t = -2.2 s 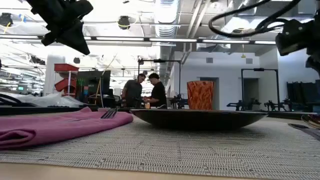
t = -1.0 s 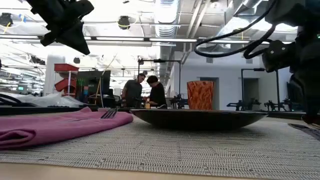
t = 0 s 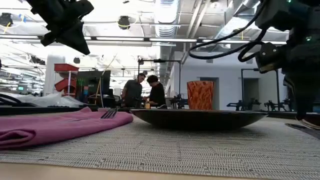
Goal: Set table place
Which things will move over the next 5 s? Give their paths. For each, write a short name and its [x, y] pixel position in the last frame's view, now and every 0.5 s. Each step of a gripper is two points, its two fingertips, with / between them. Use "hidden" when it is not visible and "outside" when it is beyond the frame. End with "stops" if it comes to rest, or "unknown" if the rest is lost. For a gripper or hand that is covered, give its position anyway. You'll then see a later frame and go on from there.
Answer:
metal table knife: [307, 130] [306, 130] [307, 130] [307, 130] [305, 130] [300, 129] [296, 129] stops
right gripper: [298, 120]/[302, 119] [279, 111]/[283, 110] [285, 117]/[290, 116] [292, 123]/[296, 122] [292, 126]/[296, 126] [281, 125]/[284, 125] [281, 120]/[285, 119] [293, 113]/[299, 111] [295, 113]/[301, 112] [294, 114]/[302, 113] [293, 116]/[302, 114]

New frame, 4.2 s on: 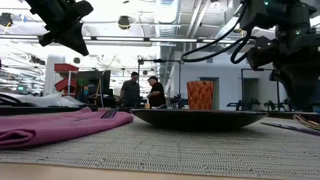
shiny metal spoon: [309, 122] [309, 122] [309, 122] [308, 122] [306, 122] [305, 122] [302, 121] [297, 120] stops
left gripper: [86, 56]/[89, 54] [86, 56]/[89, 54] [86, 56]/[89, 54] [85, 56]/[88, 54] [85, 56]/[88, 54] [85, 56]/[88, 54] [86, 56]/[89, 54] [86, 56]/[89, 54] [86, 56]/[89, 54] [83, 62]/[87, 60] [81, 69]/[84, 67]
right gripper: [295, 114]/[302, 112] [294, 115]/[302, 114] [293, 117]/[302, 115] [292, 118]/[300, 117] [290, 120]/[296, 119] [288, 122]/[292, 120] [283, 122]/[287, 120] [275, 117]/[280, 116] [288, 115]/[292, 114] [252, 95]/[255, 94] [203, 71]/[206, 71]

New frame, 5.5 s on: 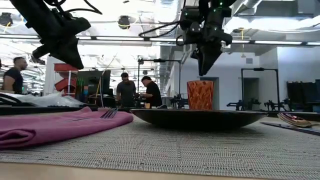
orange textured cup: [201, 96] [205, 103] [207, 104] [207, 104] [207, 104] [207, 104] [208, 103] [210, 103] [212, 102] [217, 102] [221, 102]
left gripper: [80, 69]/[83, 67] [79, 70]/[82, 68] [81, 74]/[84, 72] [80, 85]/[83, 83] [79, 95]/[82, 93] [84, 97]/[87, 95] [116, 83]/[120, 81] [163, 82]/[166, 80] [194, 86]/[197, 84] [203, 84]/[205, 82] [201, 87]/[204, 85]
right gripper: [200, 76]/[204, 75] [207, 87]/[210, 87] [217, 76]/[219, 76] [217, 84]/[220, 83] [216, 92]/[218, 92] [218, 85]/[221, 84] [220, 78]/[225, 77] [229, 68]/[232, 68] [234, 61]/[236, 61] stops

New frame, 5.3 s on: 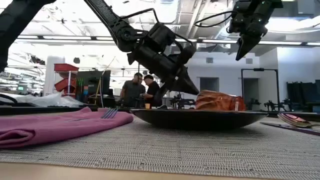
orange textured cup: [220, 103] [222, 103] [221, 103] [222, 103] [222, 103] [222, 103] [223, 103] [227, 103] stops
left gripper: [197, 95]/[200, 93] [203, 68]/[206, 66] [193, 79]/[195, 76] [194, 84]/[198, 81] [199, 78]/[202, 73] [199, 84]/[203, 78] [201, 89]/[206, 81] [210, 91]/[214, 83] [211, 94]/[215, 85] [208, 98]/[213, 90] [207, 97]/[212, 90]
right gripper: [236, 60]/[238, 61] [238, 61]/[240, 62] [241, 62]/[242, 62] [244, 62]/[246, 62] [246, 62]/[247, 63] [247, 63]/[249, 63] [247, 63]/[250, 63] [247, 63]/[250, 63] [232, 64]/[243, 64] [231, 84]/[241, 84] [227, 96]/[238, 96]

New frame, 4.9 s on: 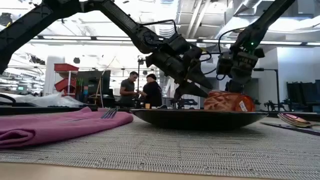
orange textured cup: [229, 103] [228, 103] [227, 102] [225, 99] [221, 94] [201, 86] [183, 92] [178, 94] [173, 95] [170, 96] [170, 96]
left gripper: [208, 97]/[213, 89] [204, 98]/[208, 92] [204, 97]/[208, 93] [209, 92]/[213, 89] [210, 85]/[213, 83] [191, 77]/[194, 75] [173, 79]/[175, 78] [169, 69]/[172, 68] [165, 59]/[169, 58] [151, 36]/[154, 34] [129, 7]/[132, 5]
right gripper: [227, 96]/[239, 97] [225, 94]/[235, 93] [224, 87]/[233, 86] [226, 74]/[235, 73] [233, 55]/[242, 55] [254, 19]/[269, 21] [263, 16]/[280, 19] [252, 17]/[270, 20] [241, 18]/[259, 22] [216, 37]/[228, 39] [182, 69]/[186, 70]

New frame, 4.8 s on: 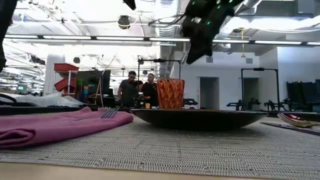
orange textured cup: [170, 96] [170, 96] [184, 95] [208, 95] [234, 96] [244, 96] stops
left gripper: [133, 10]/[135, 8] [125, 3]/[128, 1] [125, 4]/[128, 1] [125, 5]/[128, 2] [125, 7]/[128, 4] outside outside outside outside outside [78, 60]/[82, 57]
right gripper: [187, 64]/[190, 64] [174, 76]/[179, 78] [186, 87]/[192, 88] [210, 89]/[214, 89] [237, 89]/[241, 89] [250, 74]/[258, 75] [256, 49]/[269, 51] [260, 31]/[276, 35] [260, 44]/[271, 48] [260, 56]/[266, 60] [260, 66]/[262, 69]

